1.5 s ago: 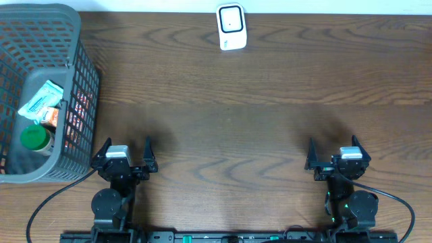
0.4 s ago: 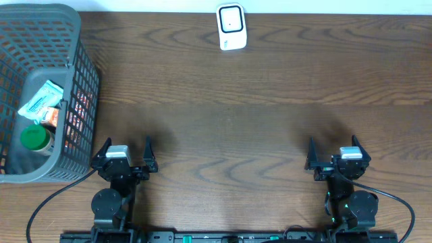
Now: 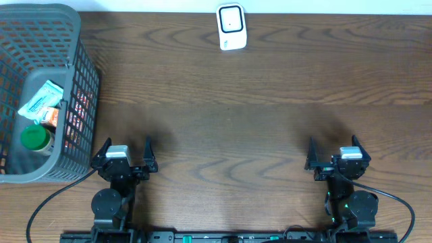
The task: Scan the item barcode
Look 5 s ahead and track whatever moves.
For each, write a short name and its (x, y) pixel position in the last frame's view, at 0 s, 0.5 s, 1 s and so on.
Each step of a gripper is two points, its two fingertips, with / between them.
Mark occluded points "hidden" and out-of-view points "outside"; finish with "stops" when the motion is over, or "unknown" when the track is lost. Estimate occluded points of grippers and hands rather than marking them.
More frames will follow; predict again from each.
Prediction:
robot's left gripper: (112, 139)/(148, 138) (112, 139)/(148, 138) (117, 139)/(152, 139) (118, 139)/(152, 139) (117, 140)/(151, 139) (117, 144)/(152, 143) (108, 122)/(148, 122) (80, 100)/(121, 86) outside/(20, 109) outside/(21, 115) (15, 155)/(38, 126)

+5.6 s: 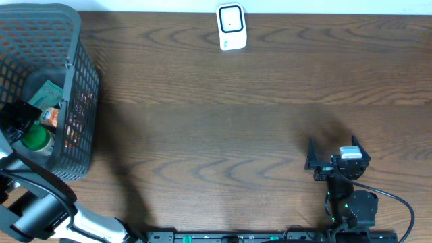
jar with green lid: (38, 140) (38, 140) (38, 140) (5, 115) hidden (198, 90) (216, 109) stops
robot's left gripper: (15, 148)/(36, 119) (33, 155)/(54, 128) (42, 154)/(55, 137) outside/(15, 101) (123, 57)/(149, 48) (185, 100)/(204, 91) (207, 120)/(229, 108) (188, 65)/(221, 52) (6, 100)/(31, 63) (35, 128)/(48, 95) (54, 133)/(65, 104)

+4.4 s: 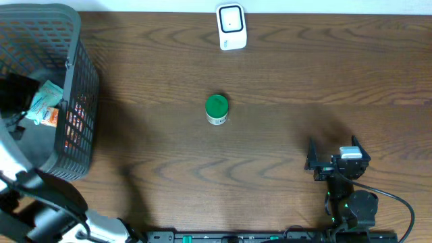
small orange packet: (51, 117) (51, 117) (51, 117) hidden (36, 85) hidden hidden hidden (259, 121) stops
robot's left gripper: (25, 126)/(39, 92) (52, 132)/(63, 103) (54, 136)/(65, 111) (53, 130)/(62, 115) (27, 92)/(39, 71) (181, 74)/(200, 62) (245, 124)/(262, 121) (256, 127)/(282, 113) (206, 58)/(248, 53) outside/(26, 56) (33, 125)/(46, 93)

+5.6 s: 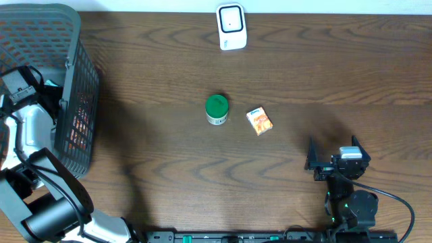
light teal wipes pack: (41, 101) (41, 100) (39, 96) (33, 90) (13, 66) (85, 69) (182, 101) (205, 134) (205, 147) (210, 158) (222, 164)
robot's left gripper: (45, 128)/(51, 96) (51, 135)/(56, 105) (40, 126)/(43, 96) (41, 107)/(41, 106) (29, 94)/(29, 92) (76, 80)/(77, 78) (183, 120)/(184, 119) (197, 148)/(198, 146) (199, 150)/(199, 149) (205, 165)/(206, 164) (210, 169)/(215, 162)

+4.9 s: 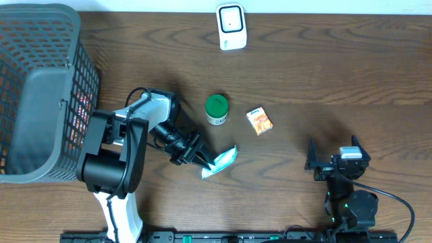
light teal wipes pack: (220, 162) (232, 172) stops
red candy bar: (80, 122) (80, 122) hidden (80, 122) (80, 122) (75, 122) (68, 124) (50, 113) (77, 89) (198, 69) (276, 96)
robot's left gripper: (211, 170)/(213, 166) (207, 156)/(214, 146) (172, 106)/(192, 94) (9, 77)/(46, 47) outside/(18, 87) (41, 116)/(74, 107) (61, 126)/(86, 121) (62, 124)/(63, 123) outside (192, 56)/(194, 56) (282, 104)/(283, 104)

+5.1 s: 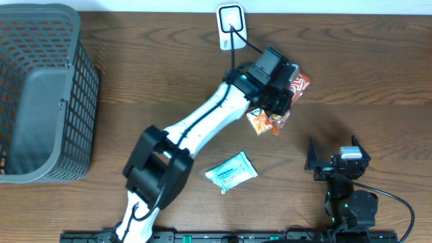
red candy bar: (290, 103) (286, 119) stops
robot's left gripper: (289, 105)/(290, 105) (279, 105)/(306, 114) (297, 98)/(298, 99) (292, 116)/(293, 117) (284, 123)/(285, 123) (279, 101)/(280, 102) (274, 114)/(275, 115) (252, 19)/(253, 19) outside (73, 27)/(76, 27) (10, 68)/(85, 72)

